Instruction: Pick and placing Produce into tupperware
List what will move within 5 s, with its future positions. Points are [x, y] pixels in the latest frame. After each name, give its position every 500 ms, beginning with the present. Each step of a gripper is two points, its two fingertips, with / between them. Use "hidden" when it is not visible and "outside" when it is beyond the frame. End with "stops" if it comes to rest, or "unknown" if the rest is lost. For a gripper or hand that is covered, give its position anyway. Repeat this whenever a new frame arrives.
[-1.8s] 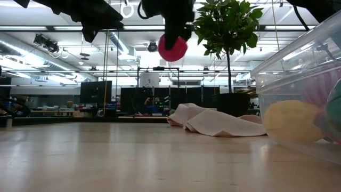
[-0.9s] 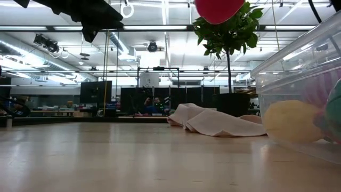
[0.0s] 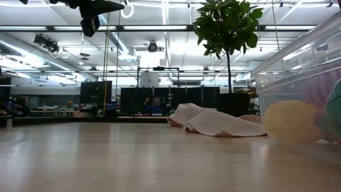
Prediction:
red round toy fruit: hidden [321, 7] [314, 25] [312, 79] stops
robot's left gripper: [125, 7]/outside outside outside outside outside outside outside outside outside outside [82, 30]/[82, 30]
robot's right gripper: outside [302, 35]/outside [292, 39]/outside [294, 39]/outside outside outside [211, 6]/[211, 6] [201, 6]/[201, 6] [187, 9]/[187, 9] stops

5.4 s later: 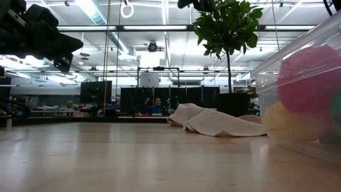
robot's right gripper: [181, 7]/[181, 7] outside outside outside outside outside [262, 15]/[262, 15] outside [269, 20]/[269, 20] [271, 45]/[271, 45] [270, 45]/[270, 46]

